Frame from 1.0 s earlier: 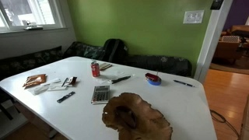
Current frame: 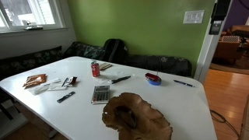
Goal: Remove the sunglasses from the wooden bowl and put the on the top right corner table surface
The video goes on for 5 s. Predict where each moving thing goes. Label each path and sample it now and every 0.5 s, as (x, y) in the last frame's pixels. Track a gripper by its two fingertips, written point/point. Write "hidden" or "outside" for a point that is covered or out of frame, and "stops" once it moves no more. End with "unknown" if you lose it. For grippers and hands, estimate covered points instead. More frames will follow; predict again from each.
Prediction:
gripper: (211, 35)/(213, 35) (206, 67)/(208, 73) (192, 66)/(190, 73) (172, 80)/(167, 90) (169, 84)/(163, 93) (153, 98)/(146, 107) (151, 98)/(144, 107) (153, 101)/(146, 111) (142, 103)/(134, 113) (137, 107)/(130, 114) (132, 110)/(131, 112)

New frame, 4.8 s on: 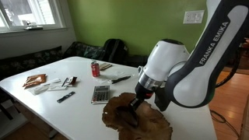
black sunglasses: (127, 115) (126, 110) (133, 79) (171, 73) (178, 74) (181, 77) (185, 78) (189, 82) (192, 86) (195, 87) (196, 86)
gripper: (134, 109)/(130, 113) (129, 108)/(128, 109) (136, 79)/(135, 79) (174, 71)/(172, 72) (182, 76)/(180, 76) (184, 75)/(183, 75) (190, 78)/(188, 79) (194, 81)/(193, 81) (196, 86)/(195, 86) (200, 85)/(198, 86) (201, 84)/(199, 85)

